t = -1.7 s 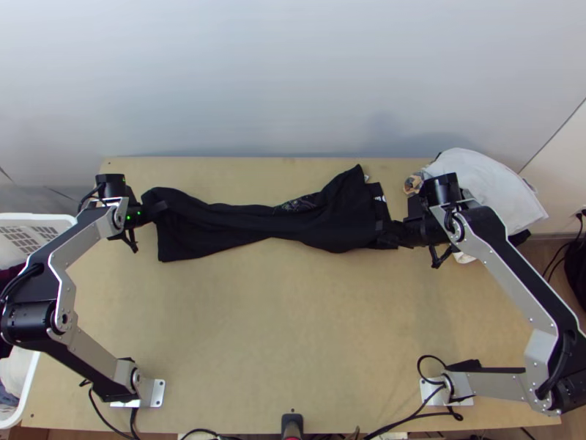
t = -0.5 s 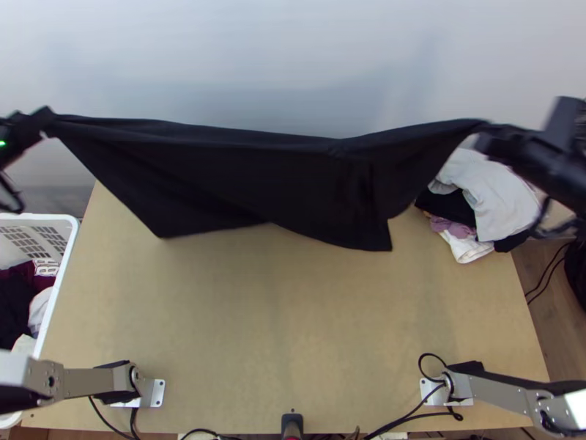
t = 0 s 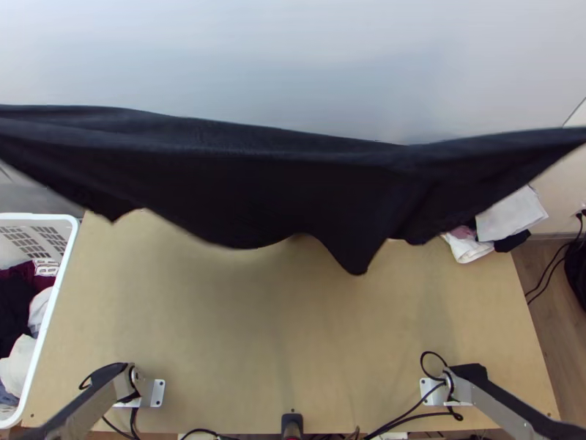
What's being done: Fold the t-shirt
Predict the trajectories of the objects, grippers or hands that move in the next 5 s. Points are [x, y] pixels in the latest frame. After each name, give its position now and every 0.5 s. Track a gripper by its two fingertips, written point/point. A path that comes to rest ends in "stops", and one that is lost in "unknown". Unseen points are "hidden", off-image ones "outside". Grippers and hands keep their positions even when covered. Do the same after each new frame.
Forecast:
black t-shirt: [284, 183] [281, 269] [278, 333] [272, 309] [266, 285] [261, 267] [261, 260] [260, 252] [259, 254] [259, 260] [259, 262]
robot's left gripper: outside outside outside outside [56, 182]/[56, 182] [114, 151]/[114, 151] [133, 136]/[133, 136] [139, 150]/[139, 150] [129, 172]/[129, 172] [132, 202]/[132, 202] [130, 221]/[130, 221]
robot's right gripper: outside outside outside outside [494, 162]/[494, 162] [438, 133]/[438, 133] [418, 116]/[418, 116] [396, 154]/[396, 154] [391, 194]/[391, 194] [390, 224]/[390, 224] [393, 243]/[393, 243]

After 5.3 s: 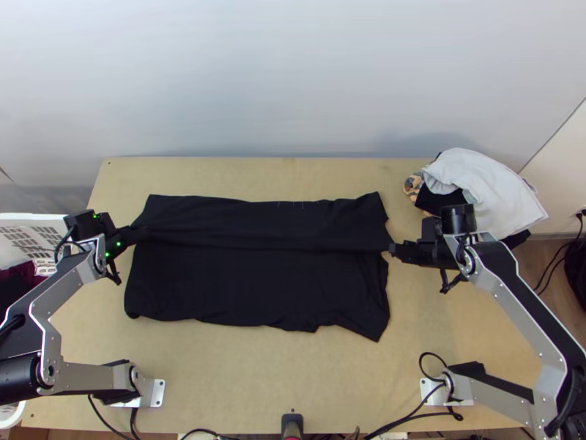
black t-shirt: [260, 262] [260, 262] [260, 262] [260, 262] [260, 262] [260, 261] [260, 257] [261, 240] [263, 226] [264, 222] [265, 221]
robot's left gripper: [132, 229]/[132, 229] [125, 244]/[148, 234] [116, 283]/[143, 277] [126, 304]/[143, 302] [138, 297]/[138, 297] [135, 290]/[135, 290] [132, 284]/[132, 284] [128, 251]/[128, 251] [129, 203]/[129, 203] [141, 187]/[142, 187] [130, 209]/[155, 201]
robot's right gripper: [393, 251]/[394, 251] [387, 246]/[415, 253] [385, 258]/[414, 264] [373, 288]/[403, 289] [363, 316]/[393, 313] [359, 328]/[383, 322] [369, 310]/[369, 310] [370, 262]/[370, 262] [366, 218]/[366, 218] [365, 206]/[370, 207] [346, 195]/[372, 204]

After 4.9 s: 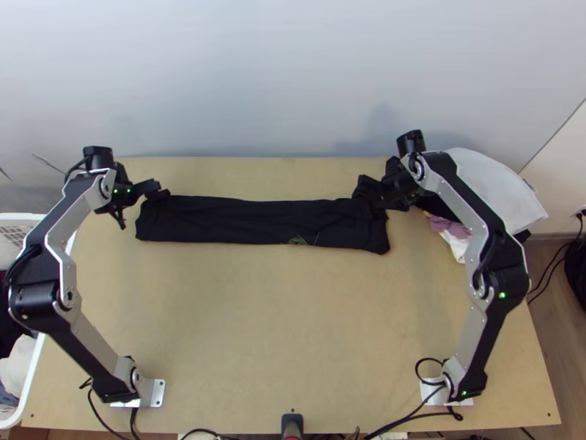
black t-shirt: [265, 221] [265, 221] [267, 221] [267, 219] [262, 216] [242, 216] [231, 216] [252, 217] [273, 218] [290, 218] [291, 219]
robot's left gripper: [132, 201]/[156, 193] [132, 226]/[157, 219] [154, 223]/[159, 222] [158, 201]/[159, 201] [154, 183]/[155, 183] [132, 184]/[133, 184] [120, 186]/[120, 185] [216, 186]/[216, 186] [299, 204]/[300, 204] [315, 197]/[315, 197] [321, 205]/[322, 205]
robot's right gripper: [350, 196]/[375, 206] [325, 195]/[351, 202] [308, 200]/[335, 204] [286, 216]/[312, 218] [283, 224]/[309, 225] [301, 198]/[329, 200] [341, 201]/[369, 207] [361, 215]/[388, 223] [362, 224]/[389, 234] [366, 225]/[393, 237] [367, 223]/[394, 235]

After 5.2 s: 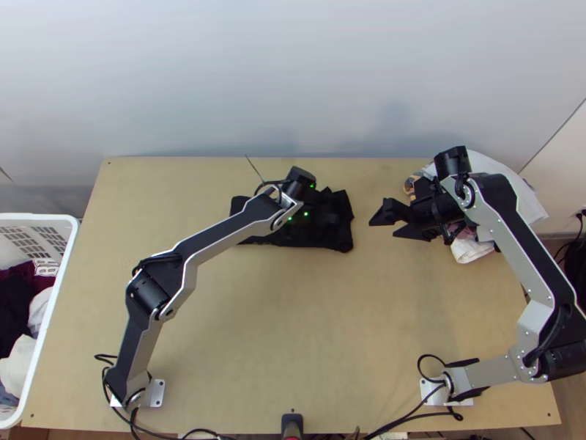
black t-shirt: [291, 220] [291, 220] [291, 220] [291, 220] [291, 220] [291, 220] [291, 219] [309, 206] [396, 174] [483, 141] [511, 133]
robot's left gripper: [319, 211]/[330, 213] [300, 179]/[329, 183] [242, 209]/[270, 210] [212, 219]/[240, 215] [193, 225]/[220, 218] [190, 233]/[217, 225] [187, 239]/[213, 231] [184, 240]/[209, 232] [174, 243]/[201, 233] [166, 263]/[192, 252] [165, 271]/[191, 261]
robot's right gripper: [368, 223]/[394, 234] [363, 223]/[390, 234] [323, 206]/[352, 207] [289, 220]/[316, 200] [290, 247]/[300, 215] [290, 254]/[293, 223] [288, 239]/[290, 216] [290, 201]/[290, 199] [309, 155]/[310, 153] [455, 100]/[458, 99] outside

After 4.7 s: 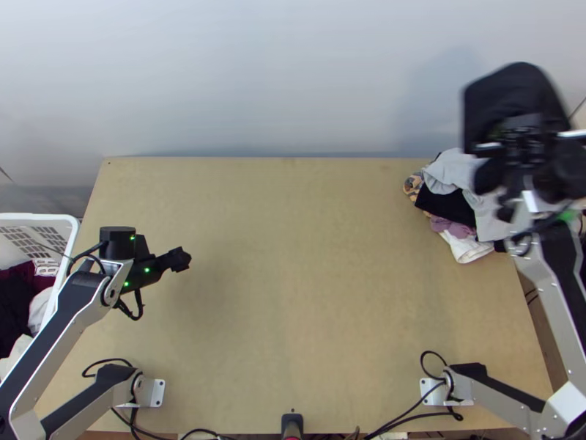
black t-shirt: [517, 128] [507, 137] [496, 145] [494, 152] [528, 157] [555, 168] [522, 172] [491, 160] [482, 171] [479, 174] [478, 182]
robot's left gripper: [165, 266]/[191, 256] [163, 273]/[190, 263] [146, 274]/[173, 263] [138, 281]/[165, 270] [141, 280]/[168, 269] [142, 281]/[169, 270] [135, 282]/[162, 271] [129, 286]/[156, 274] stops
robot's right gripper: [533, 94]/[537, 94] outside [549, 131]/[553, 131] [500, 141]/[502, 141] [567, 129]/[570, 129] outside [538, 141]/[541, 142] [489, 136]/[492, 137] [478, 170]/[511, 176] [501, 127]/[542, 140] [480, 149]/[514, 163]

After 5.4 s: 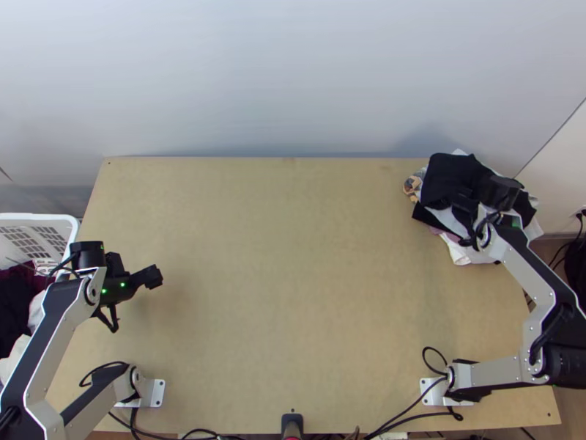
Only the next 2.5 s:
robot's left gripper: [136, 289]/[163, 277] [134, 283]/[161, 271] [121, 265]/[151, 254] [117, 277]/[149, 268] [109, 277]/[143, 270] [112, 274]/[146, 268]
robot's right gripper: [469, 198]/[501, 211] [485, 175]/[520, 189] [494, 150]/[535, 163] [435, 206]/[476, 207] [423, 247]/[462, 247] [429, 262]/[469, 261]

